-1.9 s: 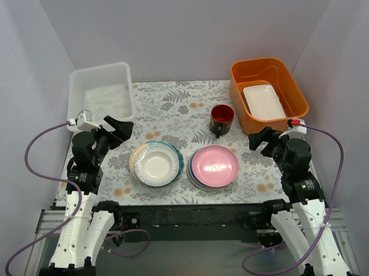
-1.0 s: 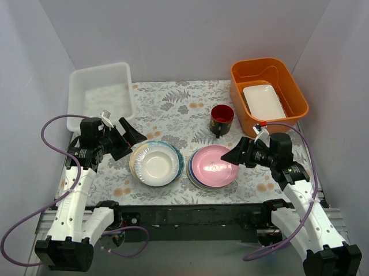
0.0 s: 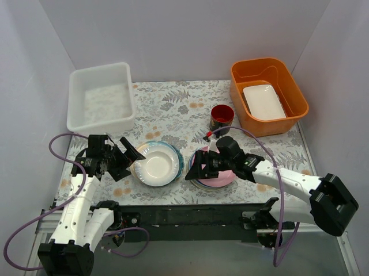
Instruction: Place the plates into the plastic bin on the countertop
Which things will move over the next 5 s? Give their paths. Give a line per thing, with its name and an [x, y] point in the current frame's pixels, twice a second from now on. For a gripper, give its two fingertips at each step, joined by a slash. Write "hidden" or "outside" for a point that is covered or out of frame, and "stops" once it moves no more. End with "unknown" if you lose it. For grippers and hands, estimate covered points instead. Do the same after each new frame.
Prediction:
white fluted plate: [157, 165] [157, 165] [157, 165] [157, 165] [161, 162] [161, 161] [161, 157] [160, 150] [150, 132] [142, 118] [135, 104]
robot's left gripper: [131, 172]/[144, 157] [134, 174]/[145, 161] [137, 172]/[146, 161] [140, 171]/[145, 163] [147, 166]/[149, 165] [148, 165]/[150, 163] [147, 162]/[149, 160] [146, 154]/[147, 153] [137, 139]/[139, 137] [133, 126]/[135, 124] [126, 109]/[128, 107]
robot's right gripper: [185, 177]/[196, 177] [177, 169]/[188, 169] [172, 166]/[180, 167] [174, 165]/[176, 165] [176, 160]/[178, 160] [171, 163]/[179, 164] [169, 159]/[180, 160] [172, 155]/[182, 156] [179, 148]/[190, 149] [186, 147]/[197, 148] [187, 147]/[198, 148]

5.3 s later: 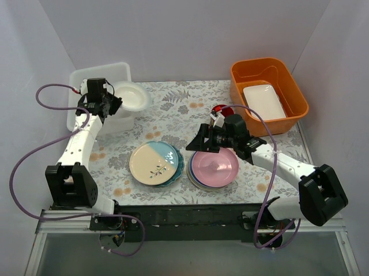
white fluted plate: [130, 96] [119, 92] [110, 89] [111, 94] [111, 98] [112, 102] [113, 106] [114, 110] stops
robot's left gripper: [119, 104]/[120, 102] [109, 97]/[110, 95] [101, 97]/[101, 95] [101, 102]/[102, 100] [100, 105]/[101, 103] [105, 114]/[106, 112] [103, 117]/[106, 111] [99, 122]/[108, 105] [97, 111]/[106, 94] [98, 104]/[108, 86] [117, 136]/[127, 119]

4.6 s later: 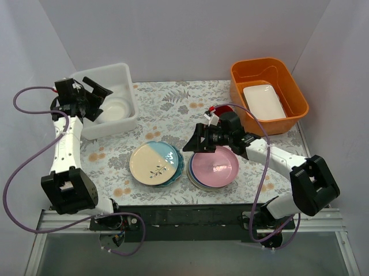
cream and blue plate: [153, 163] [153, 163] [153, 163] [153, 163] [153, 163] [153, 164] [152, 164] [152, 162] [150, 158] [148, 156] [148, 156]
robot's left gripper: [102, 110]/[111, 91] [121, 144]/[130, 127] [123, 159]/[132, 141] [123, 172]/[135, 155] [129, 179]/[142, 163] [128, 177]/[141, 161] [134, 177]/[143, 164] [136, 175]/[142, 166] [135, 167]/[139, 161] [141, 161]/[143, 159] [142, 161]/[143, 159]
robot's right gripper: [183, 149]/[193, 150] [184, 153]/[194, 154] [184, 155]/[193, 156] [177, 163]/[185, 164] [175, 164]/[182, 164] [173, 163]/[179, 163] [174, 165]/[176, 165] [173, 165]/[174, 165] [171, 164]/[172, 164] [168, 163]/[169, 163] [165, 164]/[170, 164]

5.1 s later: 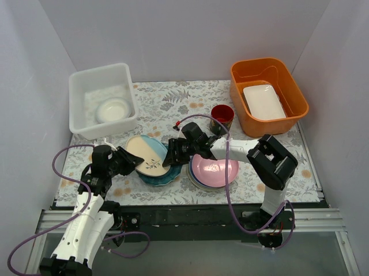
cream and blue plate: [148, 156] [148, 156] [146, 151] [144, 145] [142, 141] [143, 129] [143, 113] [124, 96] [109, 90] [106, 90] [108, 96]
robot's left gripper: [142, 161]/[143, 159] [142, 162]/[143, 160] [140, 159]/[141, 157] [138, 151]/[140, 149] [136, 146]/[138, 144] [137, 140]/[139, 137] [139, 119]/[140, 116] [120, 101]/[121, 99] [105, 96]/[106, 93] [103, 96]/[103, 93] [103, 100]/[104, 97]
robot's right gripper: [162, 165]/[169, 165] [159, 159]/[171, 160] [161, 156]/[174, 156] [163, 148]/[175, 149] [167, 145]/[179, 145] stops

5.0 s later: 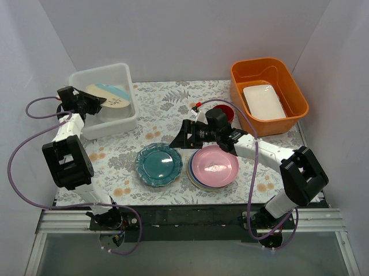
cream and blue plate: [108, 96] [110, 102] [110, 103] [110, 108] [109, 112] [107, 113] stops
robot's left gripper: [104, 101]/[105, 99] [106, 107]/[107, 105] [106, 109]/[107, 107] [105, 118]/[108, 112] [104, 127]/[111, 116] [97, 129]/[108, 114] [92, 125]/[104, 111] [91, 118]/[106, 105] [104, 112]/[121, 100] [112, 112]/[129, 100] [122, 135]/[138, 122]

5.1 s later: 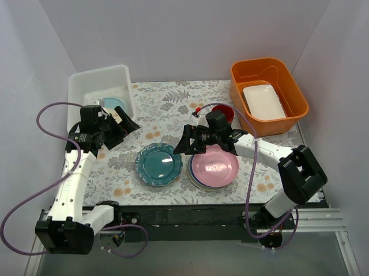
teal scalloped plate: [159, 164] [159, 164] [159, 164] [159, 164] [158, 164] [157, 164] [156, 163] [157, 161] [159, 160] [160, 157] [162, 155]
robot's left gripper: [123, 139]/[139, 126] [129, 163]/[143, 150] [131, 176]/[145, 162] [133, 182]/[146, 167] [135, 182]/[146, 167] [137, 179]/[147, 166] [138, 177]/[147, 164] [141, 172]/[150, 162] [143, 167]/[152, 158] [146, 165]/[153, 159] [150, 161]/[151, 160]
robot's right gripper: [174, 152]/[185, 153] [176, 156]/[186, 157] [177, 159]/[185, 160] [178, 161]/[183, 161] [178, 161]/[179, 161] [177, 161]/[178, 161] [176, 161]/[177, 161] [178, 161]/[178, 161] [179, 162]/[180, 162] [181, 161]/[181, 161] [183, 160]/[184, 160]

